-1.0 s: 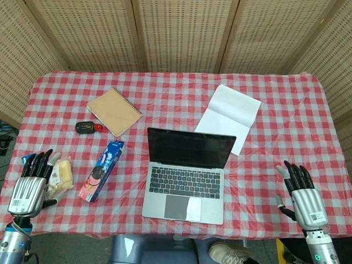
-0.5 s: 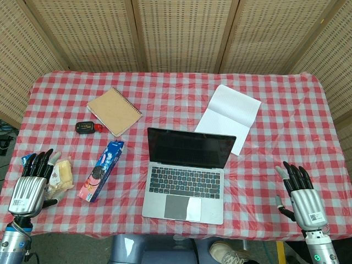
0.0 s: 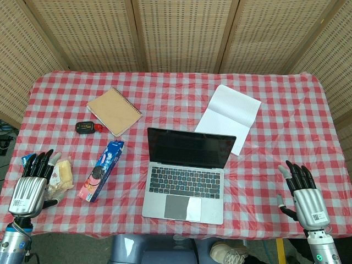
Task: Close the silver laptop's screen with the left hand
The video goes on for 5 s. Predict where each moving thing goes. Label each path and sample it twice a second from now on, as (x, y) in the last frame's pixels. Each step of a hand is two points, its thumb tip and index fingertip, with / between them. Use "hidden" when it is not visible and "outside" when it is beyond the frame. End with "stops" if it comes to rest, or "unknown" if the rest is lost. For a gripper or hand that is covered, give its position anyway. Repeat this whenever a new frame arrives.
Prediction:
silver laptop: (186, 175) (186, 175) (186, 175) (186, 175) (186, 175) (186, 175) (186, 177) (186, 181) (186, 187) (184, 193) (185, 193)
left robot hand: (64, 193)/(61, 153) (74, 187)/(74, 148) (94, 149)/(105, 122) (129, 124)/(149, 108) (159, 121)/(178, 112) (174, 124)/(188, 120) (179, 130)/(185, 131) (177, 137)/(183, 140) (176, 149)/(182, 153) (174, 167)/(180, 172) (170, 180)/(176, 186)
right robot hand: (279, 194)/(279, 166) (282, 193)/(283, 165) (287, 188)/(288, 161) (291, 185)/(295, 158) stops

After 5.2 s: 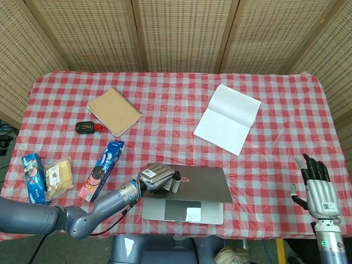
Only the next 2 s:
left robot hand: (168, 186)/(174, 192) (166, 195)/(171, 201) (164, 200)/(168, 206) (163, 200)/(167, 205) (153, 186)/(165, 171)

